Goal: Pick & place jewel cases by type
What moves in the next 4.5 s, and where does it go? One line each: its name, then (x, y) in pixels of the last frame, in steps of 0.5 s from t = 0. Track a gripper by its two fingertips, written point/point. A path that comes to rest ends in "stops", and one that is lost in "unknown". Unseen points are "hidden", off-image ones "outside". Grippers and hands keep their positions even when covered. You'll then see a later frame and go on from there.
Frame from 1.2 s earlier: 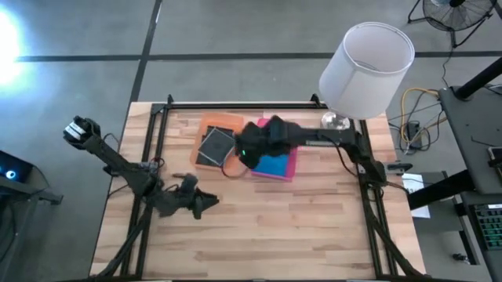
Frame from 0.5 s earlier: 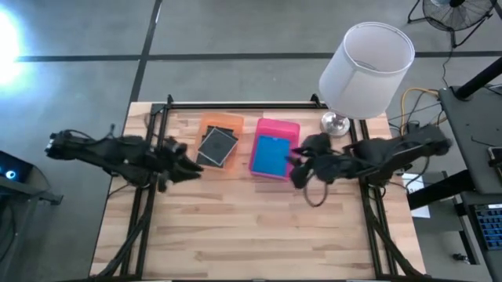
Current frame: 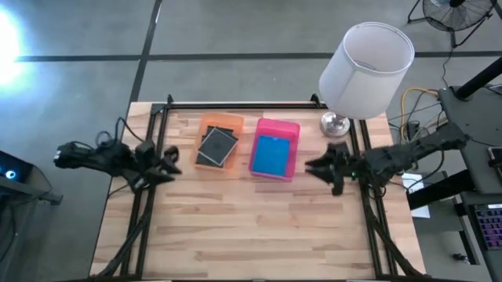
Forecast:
robot's left gripper: (186, 174)/(181, 179) (192, 180)/(188, 184) (192, 179)/(188, 183) (197, 164)/(194, 167) (198, 170)/(196, 176) (200, 162)/(199, 168) stops
robot's right gripper: (305, 170)/(305, 164) (315, 168)/(314, 163) (313, 176)/(313, 171) (312, 176)/(312, 171) (312, 176)/(312, 171) (312, 176)/(312, 171) (312, 178)/(312, 173) (324, 187)/(321, 180) stops

